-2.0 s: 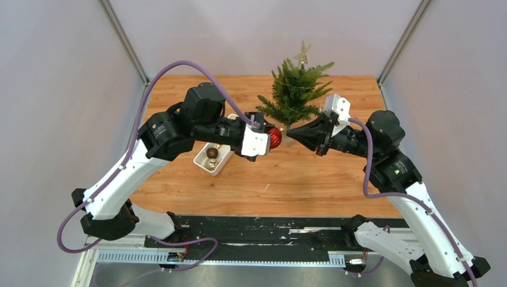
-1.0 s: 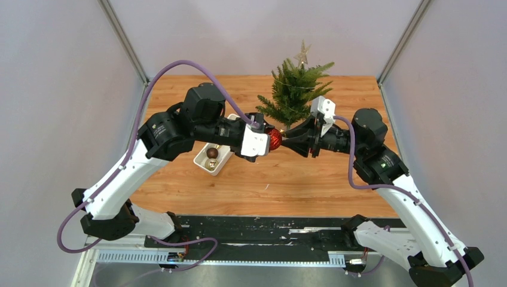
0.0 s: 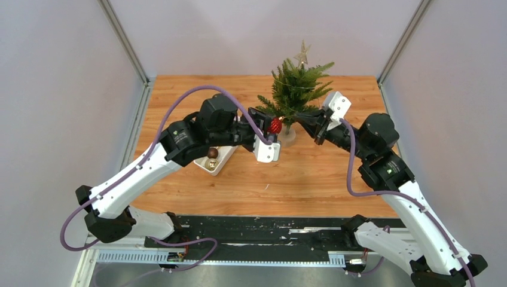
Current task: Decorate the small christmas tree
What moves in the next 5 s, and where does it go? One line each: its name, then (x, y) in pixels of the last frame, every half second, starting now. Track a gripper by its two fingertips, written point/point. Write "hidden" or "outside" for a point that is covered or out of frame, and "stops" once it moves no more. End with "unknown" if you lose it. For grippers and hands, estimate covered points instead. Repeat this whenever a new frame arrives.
red ball ornament: (273, 126) (273, 111) (277, 108) (275, 106) (275, 105) (275, 105) (274, 105) (274, 106) hidden hidden (275, 112)
robot's left gripper: (274, 118)/(272, 137) (272, 103)/(270, 120) (278, 102)/(276, 119) (276, 101)/(274, 118) (277, 99)/(275, 116) (276, 100)/(273, 117) (277, 99)/(274, 117) (276, 103)/(273, 120) (276, 97)/(274, 114) (275, 97)/(273, 114) (274, 105)/(272, 121)
robot's right gripper: (293, 115)/(293, 115) (291, 105)/(292, 105) (293, 96)/(293, 96) (292, 99)/(293, 99) (294, 98)/(295, 98) (294, 99)/(295, 98) (294, 101)/(294, 100) stops

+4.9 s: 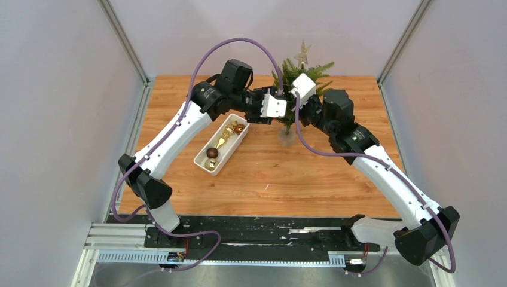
robot's left gripper: (274, 103)/(272, 120) (274, 106)/(272, 122) (273, 105)/(271, 121) (272, 107)/(270, 123) (272, 108)/(270, 124) (272, 104)/(270, 127) (269, 105)/(268, 129) (230, 103)/(239, 128) (213, 140)/(212, 157) (216, 142)/(206, 158) (216, 149)/(206, 160)
robot's right gripper: (292, 103)/(293, 103) (290, 105)/(291, 104) (288, 106)/(291, 103) (287, 108)/(294, 101) (286, 109)/(296, 98) (286, 109)/(297, 98) (285, 110)/(297, 98) (278, 122)/(296, 99) (279, 125)/(296, 101) stops

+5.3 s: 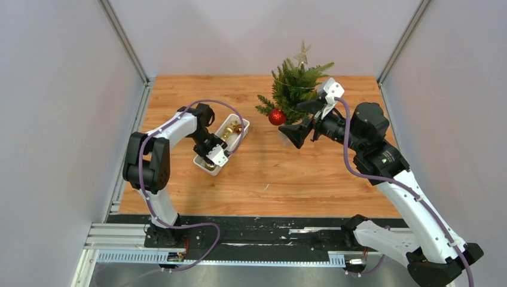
robot's left gripper: (217, 150)/(209, 159) (218, 150)/(210, 158) (219, 132)/(214, 142) (219, 115)/(220, 127) (225, 96)/(232, 106) (219, 68)/(229, 75) (223, 68)/(232, 76) (228, 72)/(236, 80) (230, 75)/(238, 83) (231, 75)/(238, 83) (244, 86)/(251, 95)
robot's right gripper: (279, 127)/(297, 105) (280, 127)/(297, 105) (282, 122)/(300, 100) (282, 121)/(300, 96) (287, 118)/(308, 95) (270, 105)/(283, 87) (237, 112)/(244, 95) (237, 104)/(241, 92) (237, 106)/(239, 100) (242, 102)/(242, 102) (262, 108)/(262, 107)

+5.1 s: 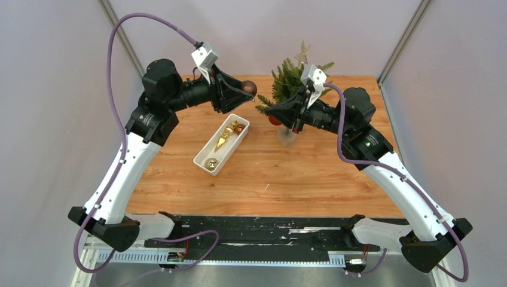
dark brown ball ornament: (249, 88) (250, 86) (252, 83) (254, 81) (255, 78) (257, 76) (258, 73) (260, 71) (262, 68) (263, 66) (265, 64)
robot's left gripper: (247, 86)/(253, 96) (268, 85)/(274, 97) (268, 80)/(276, 89) (264, 78)/(271, 87) (282, 75)/(287, 90) (284, 53)/(291, 68) (278, 37)/(287, 50) (269, 36)/(278, 48) (259, 40)/(268, 52) (263, 50)/(272, 57) (263, 53)/(271, 60)
robot's right gripper: (267, 109)/(267, 109) (291, 109)/(291, 108) (287, 101)/(287, 101) (287, 94)/(288, 93) (317, 90)/(317, 90) (316, 96)/(317, 96) (311, 106)/(326, 97) (312, 109)/(335, 97) (312, 113)/(337, 100) stops

